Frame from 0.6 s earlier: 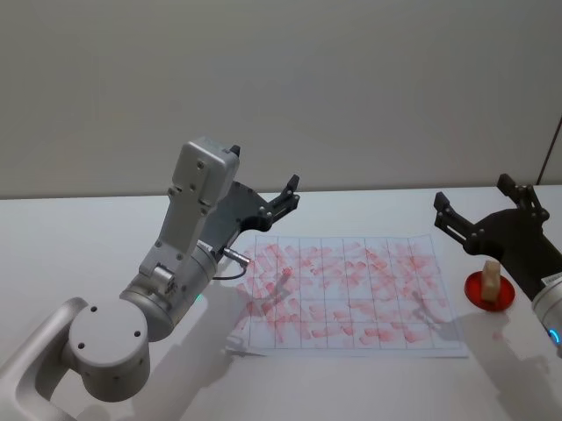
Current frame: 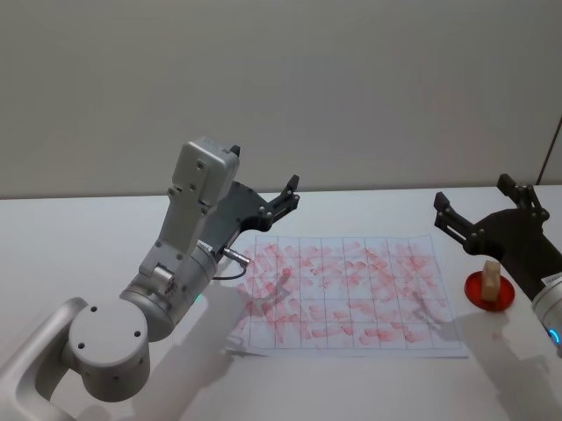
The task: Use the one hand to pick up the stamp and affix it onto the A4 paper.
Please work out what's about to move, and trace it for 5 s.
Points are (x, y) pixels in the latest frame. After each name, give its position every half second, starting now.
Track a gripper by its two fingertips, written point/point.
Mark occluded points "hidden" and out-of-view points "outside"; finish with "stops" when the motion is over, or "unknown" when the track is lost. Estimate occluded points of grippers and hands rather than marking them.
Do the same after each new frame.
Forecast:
wooden stamp: (491, 282) (491, 282) (491, 282) (491, 282) (491, 282) (491, 282) (491, 282) (491, 282) (490, 280) (488, 279) (482, 259)
robot's right gripper: (438, 201)/(498, 183) (438, 201)/(498, 183) (438, 201)/(498, 183) (439, 203)/(498, 184) (459, 225)/(520, 212) (476, 261)/(535, 253) (470, 284)/(526, 277) (466, 291)/(514, 284) (476, 291)/(500, 287) (482, 291)/(494, 289) (480, 275)/(492, 272)

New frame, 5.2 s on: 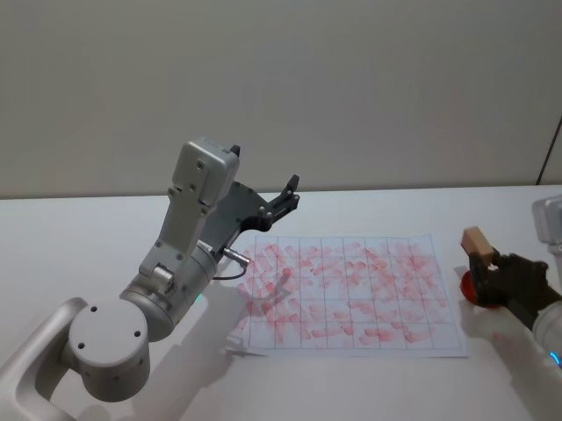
wooden stamp: (478, 246) (437, 236) (399, 233) (390, 268) (389, 274) (390, 262) (417, 232) (444, 223) (459, 244) (475, 264) (484, 276)
robot's right gripper: (473, 259)/(485, 255) (437, 236)/(448, 230) (398, 247)/(407, 240) (390, 283)/(399, 277) (390, 297)/(398, 290) (390, 277)/(398, 270) (411, 234)/(421, 227) (457, 241)/(468, 235) (481, 272)/(493, 269) (483, 284)/(495, 281) (472, 289)/(504, 280)

